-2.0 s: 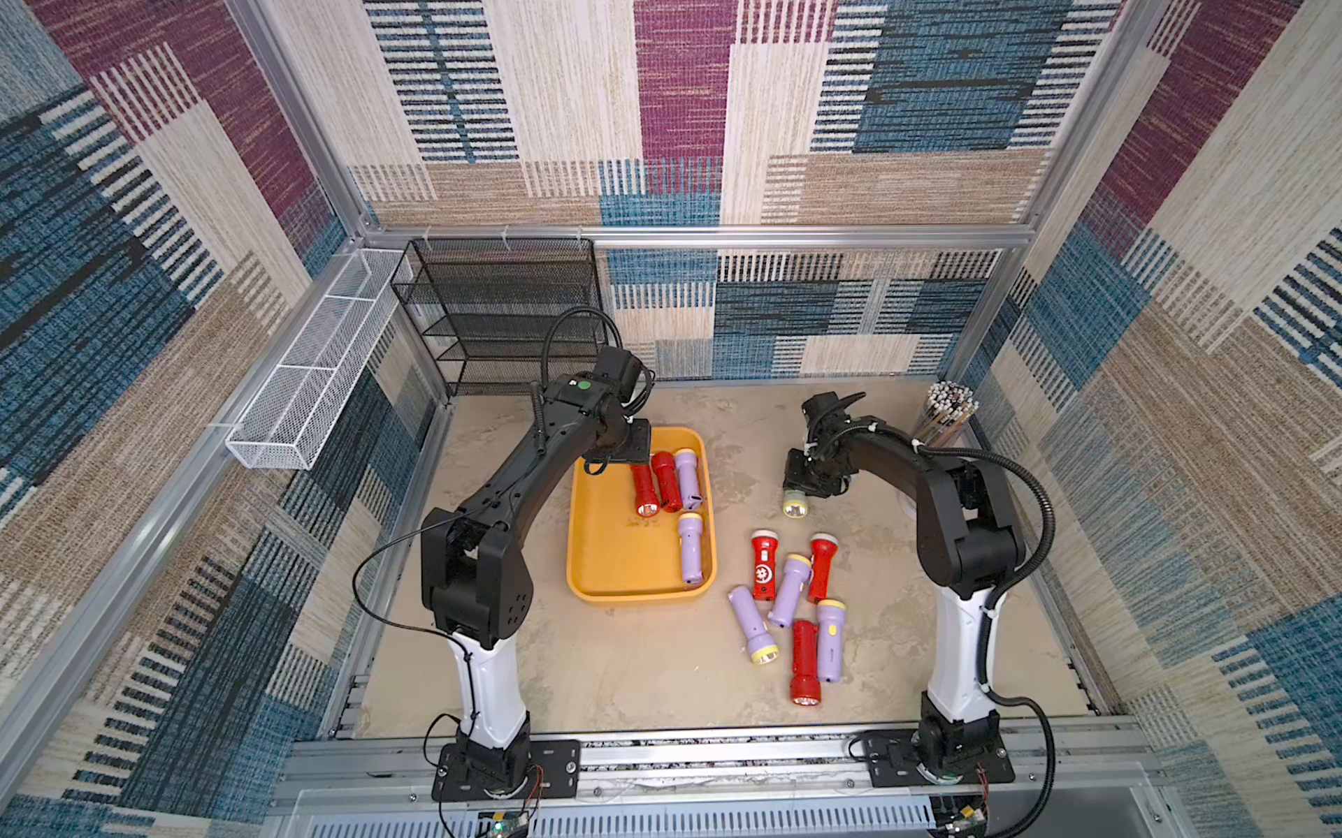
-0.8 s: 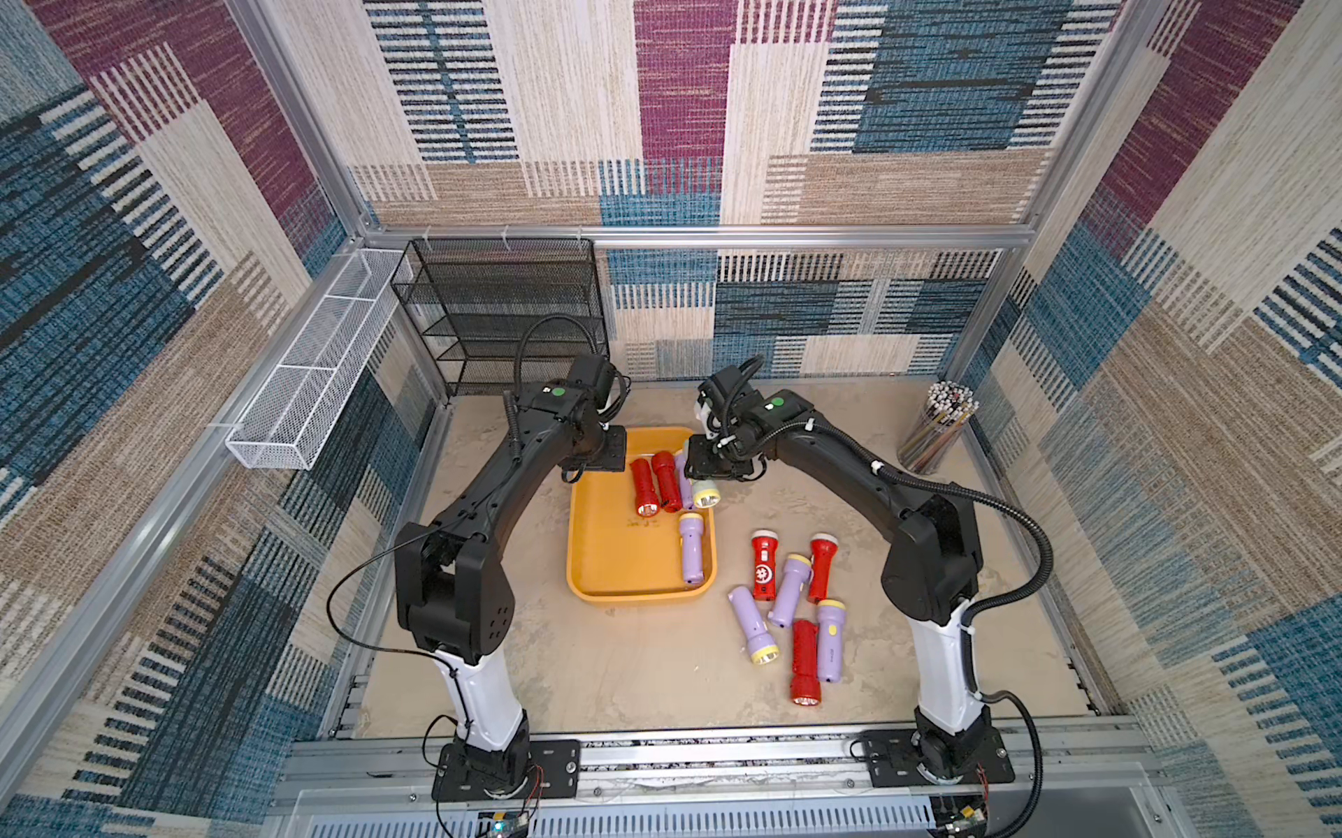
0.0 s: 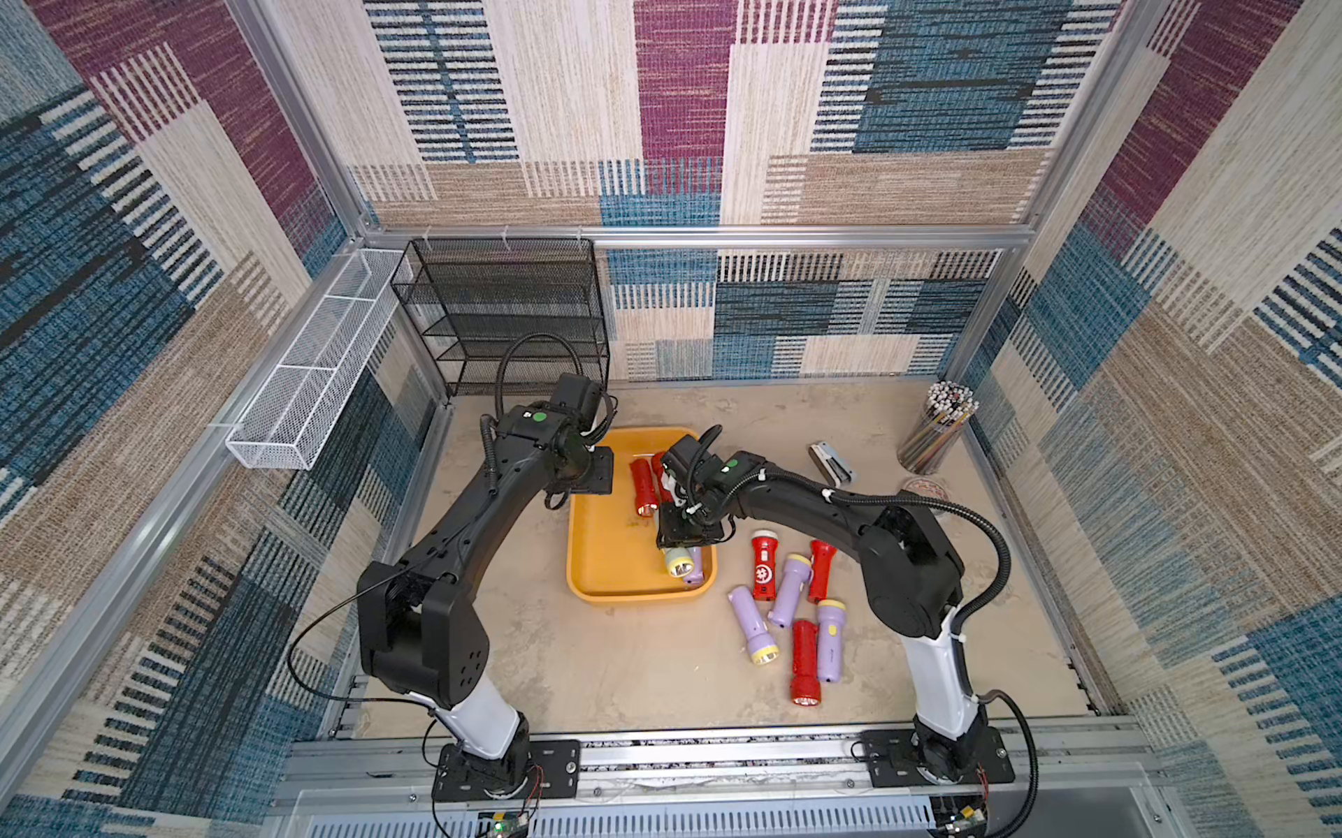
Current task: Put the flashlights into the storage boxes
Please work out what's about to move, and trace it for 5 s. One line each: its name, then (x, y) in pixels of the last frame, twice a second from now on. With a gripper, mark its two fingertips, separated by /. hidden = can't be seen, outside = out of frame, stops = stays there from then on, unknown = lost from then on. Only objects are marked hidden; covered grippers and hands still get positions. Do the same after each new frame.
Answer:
robot's left gripper: (575, 483)/(607, 483) (574, 482)/(606, 482) (576, 477)/(608, 477) (604, 462)/(636, 461) (693, 487)/(724, 490) (740, 542)/(770, 548) (743, 565)/(769, 571) (751, 570)/(774, 575) (767, 566)/(782, 570) (770, 566)/(785, 569) (757, 576)/(782, 582)
robot's right gripper: (658, 544)/(677, 543) (653, 547)/(675, 546) (649, 514)/(677, 512) (717, 491)/(767, 490) (802, 504)/(858, 513) (835, 515)/(893, 527) (836, 525)/(893, 536) stops

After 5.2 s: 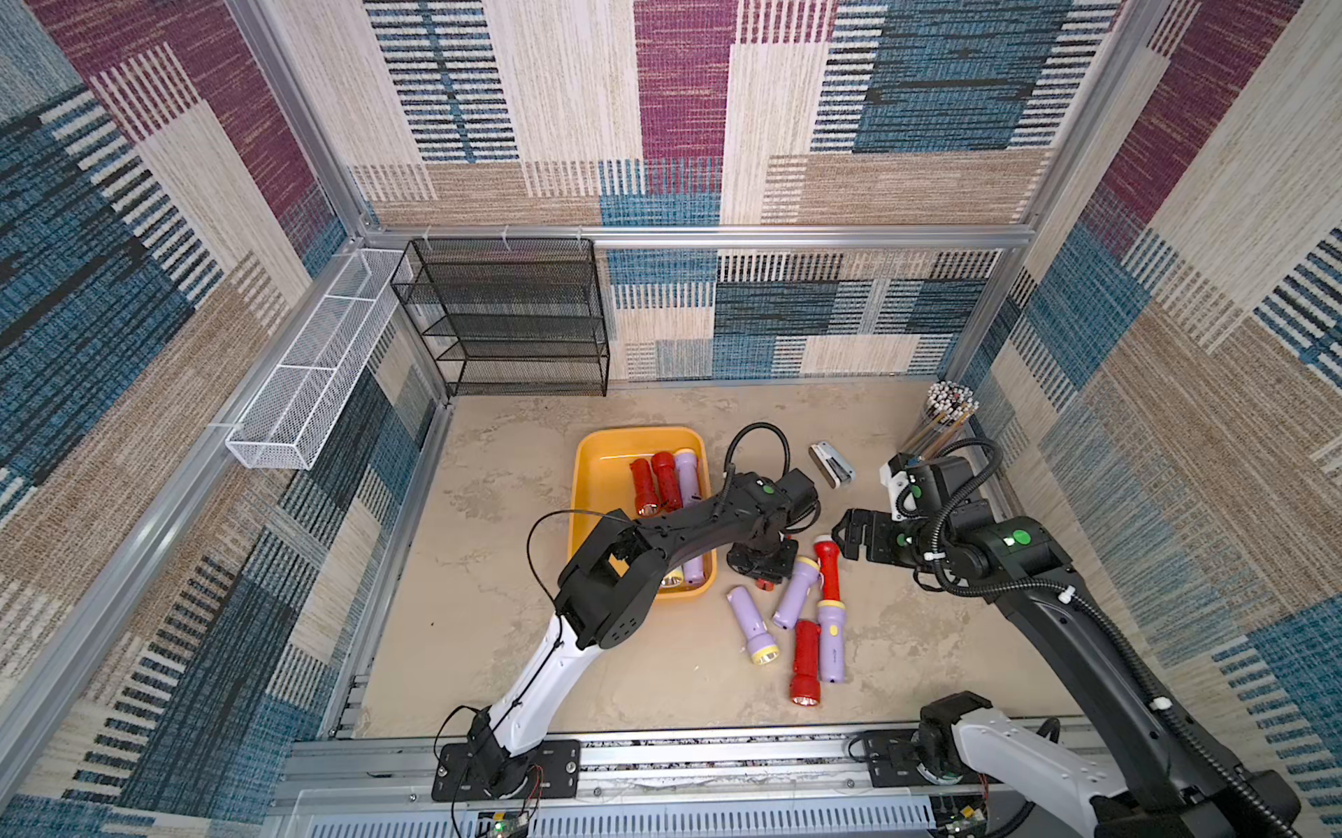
red flashlight with white logo: (776, 559) (780, 536) (679, 486) (654, 484) (629, 483) (611, 483) (601, 485) stops
robot's left gripper: (762, 578)/(776, 582) (769, 553)/(784, 557) (683, 497)/(698, 497) (618, 490)/(633, 488) (610, 499)/(627, 496) (610, 489)/(636, 483) (656, 501)/(685, 497) (716, 562)/(747, 563) (730, 594)/(762, 599) (730, 606)/(761, 611) (731, 614)/(754, 617)
robot's right gripper: (833, 534)/(889, 542) (831, 535)/(886, 544) (812, 511)/(864, 518) (791, 478)/(841, 485) (777, 460)/(826, 466) (776, 461)/(824, 466) (794, 499)/(844, 506) (812, 517)/(864, 524) (821, 514)/(874, 520) (830, 521)/(884, 528) (831, 525)/(887, 532)

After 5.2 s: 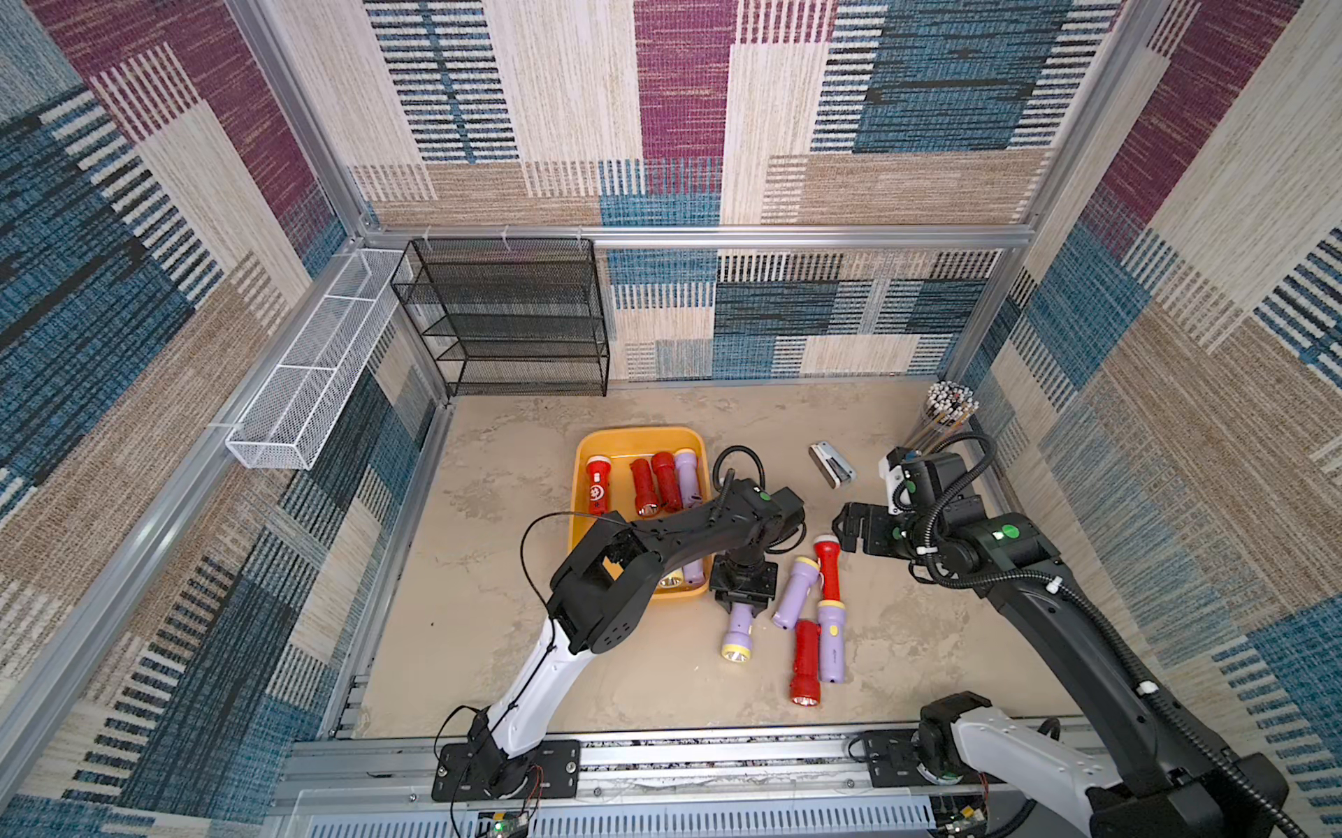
purple flashlight with yellow head: (740, 624) (761, 579) (707, 510) (623, 473) stops
robot's left gripper: (732, 611)/(754, 614) (763, 572)/(785, 575) (701, 486)/(722, 485) (617, 459)/(637, 462) (606, 465)/(624, 467) (610, 466)/(632, 467) (649, 463)/(676, 466) (724, 553)/(755, 564) (764, 588)/(795, 603) (772, 607)/(801, 622) (783, 612)/(796, 618)
robot's right gripper: (833, 525)/(889, 533) (832, 516)/(888, 524) (818, 482)/(873, 488) (793, 450)/(845, 455) (778, 425)/(828, 429) (775, 426)/(825, 431) (796, 472)/(848, 476) (828, 505)/(883, 514) (848, 520)/(907, 536) (858, 538)/(915, 560) (865, 555)/(923, 580)

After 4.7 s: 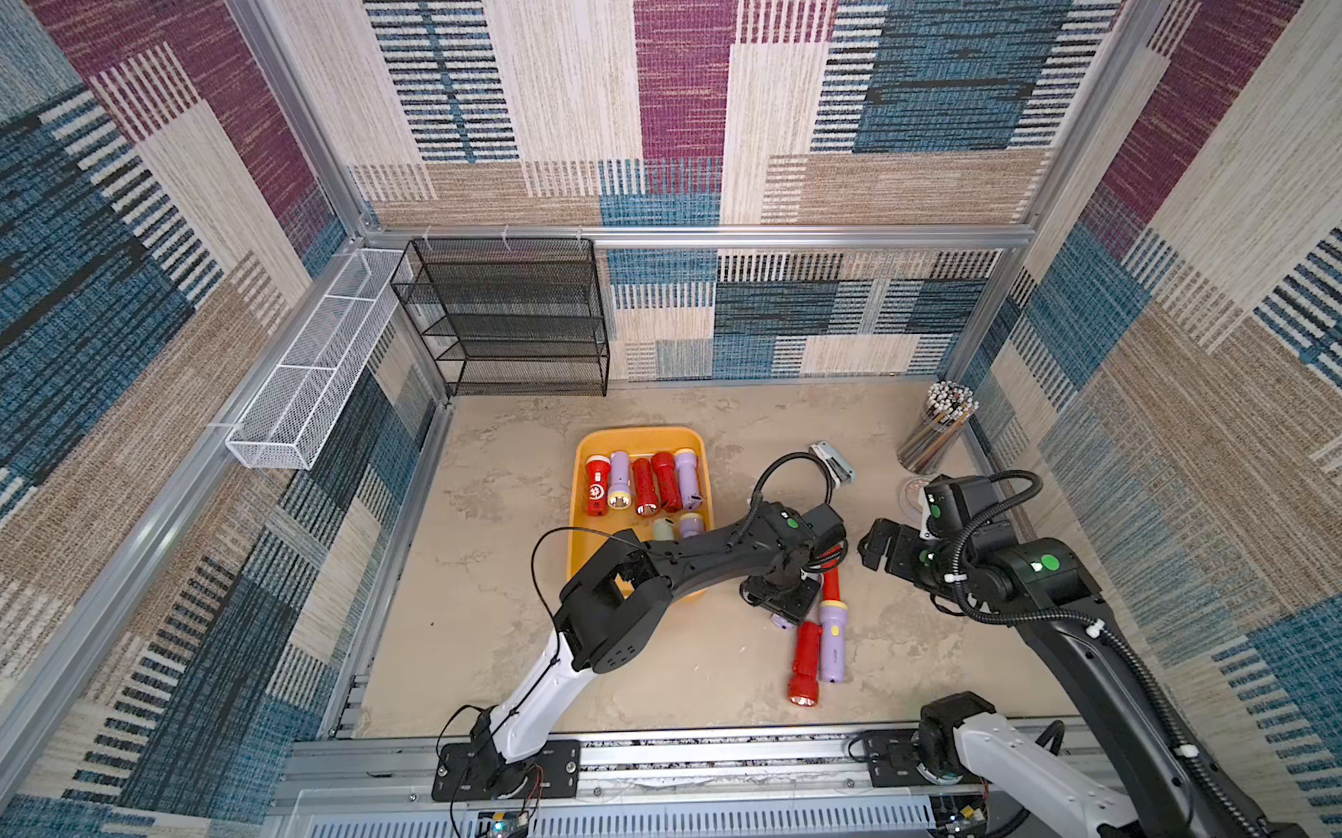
purple flashlight with yellow head: (795, 591) (795, 591) (768, 541) (713, 481) (639, 468) (605, 471) (608, 471) (608, 471) (608, 471) hidden (608, 471)
robot's left gripper: (774, 609)/(799, 622) (781, 608)/(796, 615) (761, 558)/(777, 565) (697, 492)/(715, 495) (623, 483)/(640, 483) (595, 489)/(611, 488) (596, 487)/(620, 485) (602, 466)/(631, 463) (644, 475)/(675, 473) (696, 515)/(728, 518) (722, 569)/(755, 578)
robot's right gripper: (860, 546)/(918, 570) (863, 564)/(921, 589) (858, 572)/(916, 597) (829, 535)/(883, 555) (797, 498)/(846, 513) (783, 480)/(831, 494) (773, 463)/(820, 474) (769, 466)/(815, 474) (787, 519)/(833, 528) (807, 547)/(854, 555) (824, 563)/(875, 573)

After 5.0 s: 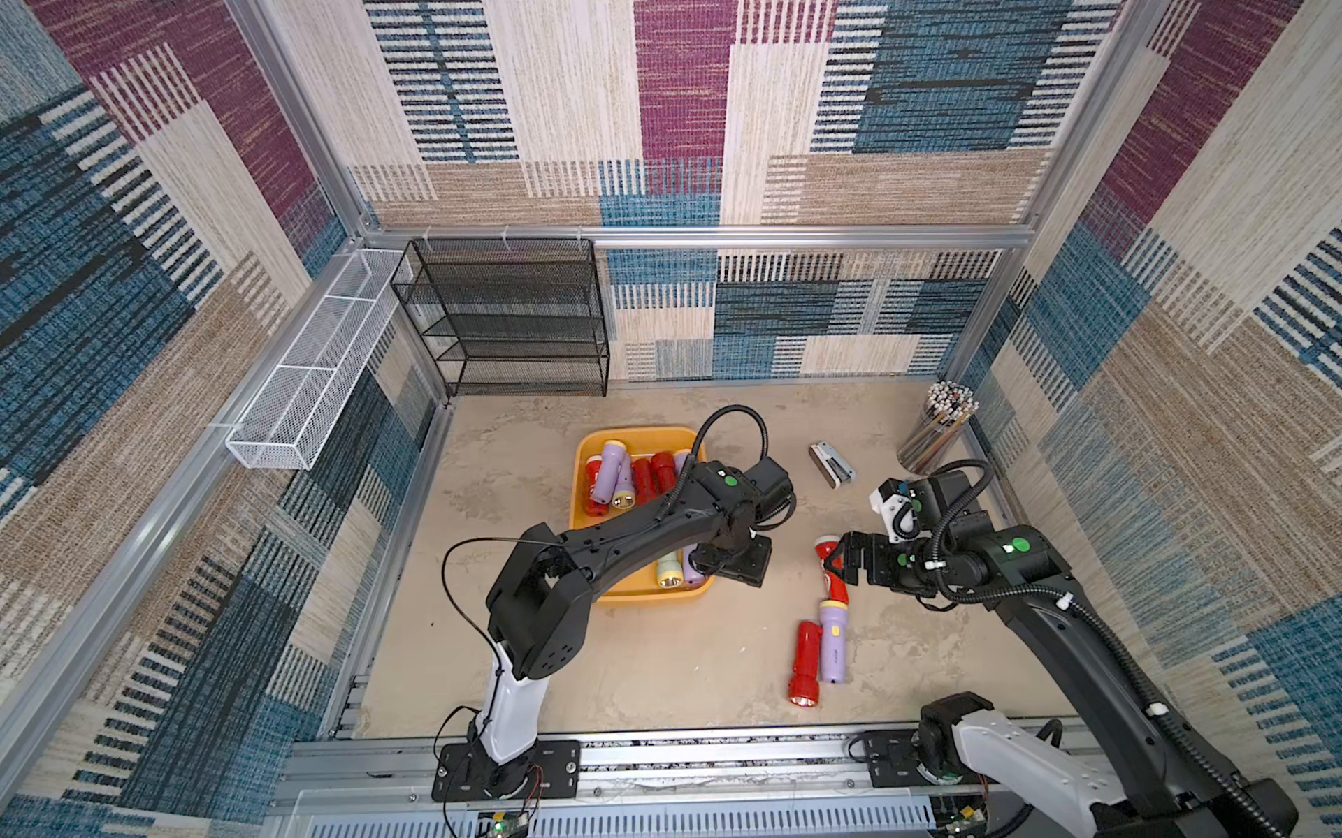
plain red flashlight: (805, 662) (805, 662) (805, 662) (805, 662) hidden hidden (795, 655) (789, 645) (707, 591) (638, 569) (646, 562)
robot's left gripper: (723, 572)/(755, 581) (729, 630)/(763, 646) (757, 661)/(792, 679) (739, 640)/(774, 657) (763, 671)/(801, 692) (775, 656)/(806, 670) (782, 648)/(800, 657) (771, 640)/(791, 649) (692, 580)/(713, 586) (609, 567)/(630, 569) (631, 565)/(650, 568)
robot's right gripper: (826, 564)/(877, 574) (835, 559)/(890, 574) (840, 550)/(896, 565) (869, 494)/(931, 506) (882, 523)/(943, 537) (894, 541)/(956, 559) (892, 555)/(953, 572) (890, 559)/(950, 575) (878, 559)/(935, 571) (873, 563)/(927, 574) (872, 570)/(925, 580)

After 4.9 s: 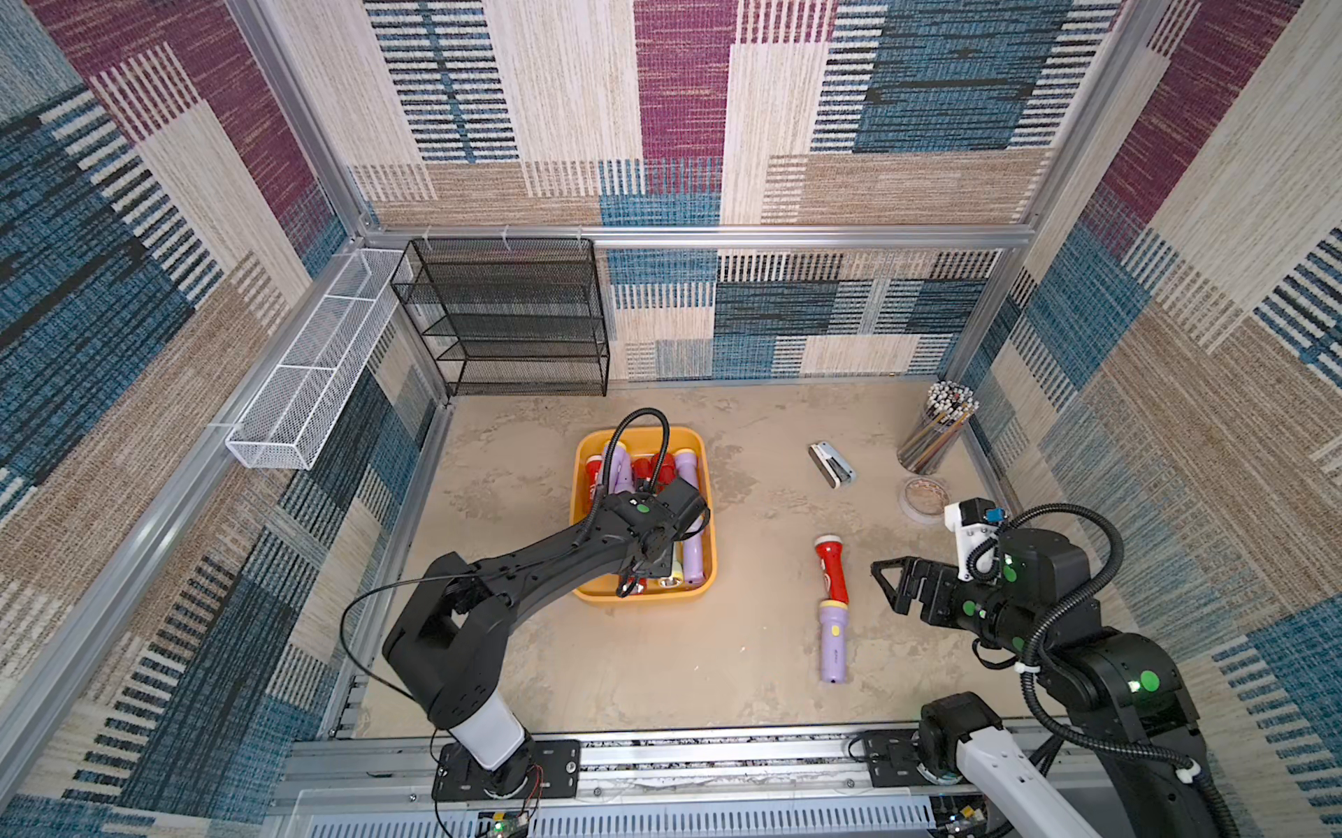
robot's left gripper: (625, 559)/(644, 561) (633, 570)/(657, 573) (658, 544)/(695, 548) (704, 566)/(743, 568) (754, 636)/(795, 646) (815, 654)/(857, 665) (797, 655)/(838, 667) (692, 593)/(736, 596) (604, 551)/(649, 546) (587, 547)/(631, 540) (579, 539)/(621, 531)
robot's right gripper: (872, 567)/(926, 577) (870, 575)/(923, 584) (852, 573)/(904, 584) (847, 567)/(901, 585) (877, 523)/(941, 541) (878, 539)/(941, 558) (870, 552)/(929, 570) (859, 599)/(899, 617) (842, 602)/(885, 623) (824, 626)/(864, 642) (815, 641)/(850, 656)

